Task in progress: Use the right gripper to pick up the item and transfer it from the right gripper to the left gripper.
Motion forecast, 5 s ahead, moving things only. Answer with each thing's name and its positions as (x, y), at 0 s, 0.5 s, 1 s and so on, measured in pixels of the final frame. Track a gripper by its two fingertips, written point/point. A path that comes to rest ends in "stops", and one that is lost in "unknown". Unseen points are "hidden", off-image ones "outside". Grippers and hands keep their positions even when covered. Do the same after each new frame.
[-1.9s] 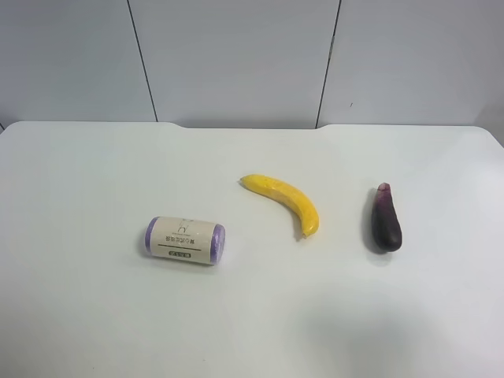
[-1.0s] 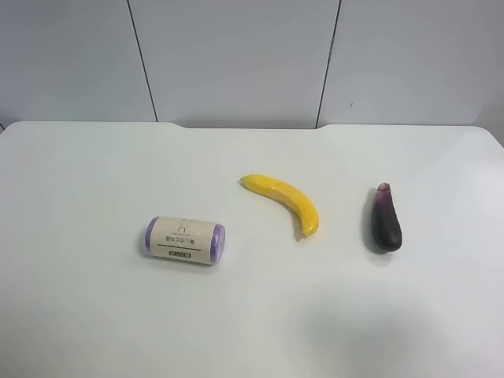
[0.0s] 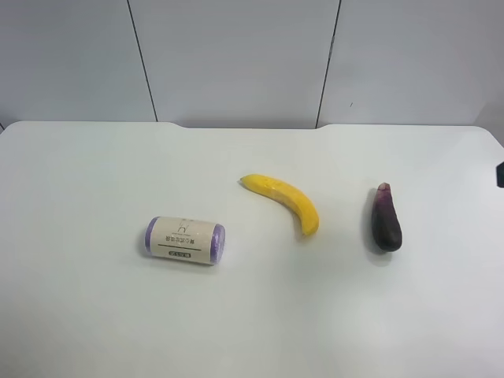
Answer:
purple eggplant: (386, 220) (386, 220) (386, 220) (386, 220) (386, 220) (389, 220) (396, 209) (403, 196) (390, 181) (327, 172) (266, 175)
right gripper: outside outside outside (379, 236)/(439, 236) (370, 241)/(427, 241) (376, 245)/(413, 243) (386, 236)/(417, 234) (393, 225)/(425, 222) (385, 216)/(417, 208) (333, 214)/(357, 199) (287, 221)/(307, 202)

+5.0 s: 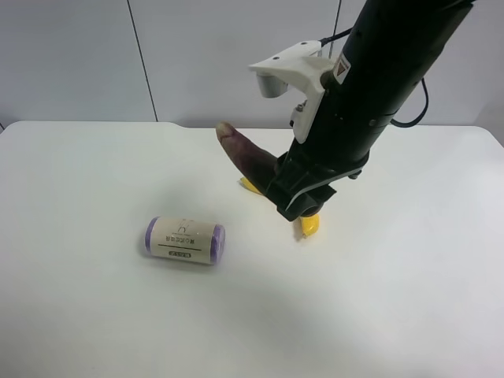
purple eggplant: (267, 173) (250, 194) (232, 209) (214, 215) (202, 222) (187, 227) (177, 228) (175, 227) (172, 232) (170, 239) (171, 239)
left gripper: outside outside outside outside outside (112, 143)/(104, 250) (134, 150)/(114, 250) (152, 168)/(121, 256) (156, 189)/(128, 252) (150, 202)/(132, 235) (150, 202)/(132, 236)
right gripper: (288, 220)/(308, 200) (275, 241)/(295, 219) (261, 258)/(279, 233) (246, 267)/(263, 240) (234, 275)/(251, 247) (220, 282)/(236, 252) (209, 284)/(226, 254) (207, 284)/(224, 254) (205, 286)/(222, 255) (206, 290)/(223, 257) (189, 306)/(232, 246)

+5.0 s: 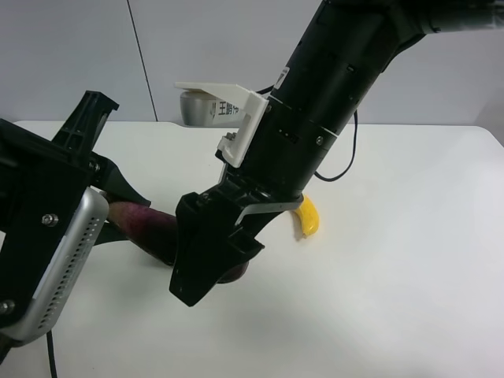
purple eggplant: (171, 239) (171, 239) (171, 238) (172, 238) (172, 237) (172, 237) (172, 237) (168, 222) (135, 156) (106, 168) (101, 190)
left gripper: (150, 202)/(132, 236) (150, 202)/(132, 236) (150, 202)/(132, 236) (150, 202)/(132, 236) (150, 202)/(132, 236) (150, 202)/(132, 236) (150, 202)/(132, 236) (147, 198)/(139, 234) (102, 170)/(111, 195) (78, 181)/(91, 201) (76, 202)/(91, 218)
right gripper: (189, 306)/(232, 246) (229, 276)/(276, 227) outside outside outside outside outside outside outside outside outside

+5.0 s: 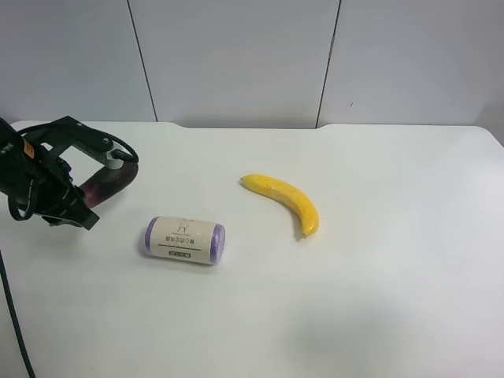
purple eggplant: (101, 190) (103, 192) (108, 200) (112, 205) stops
left gripper: (76, 202)/(91, 217) (77, 207)/(92, 221) (83, 212)/(98, 225) (85, 216)/(106, 230) (81, 216)/(110, 235) (76, 212)/(108, 233) (38, 192)/(70, 205) outside outside outside outside

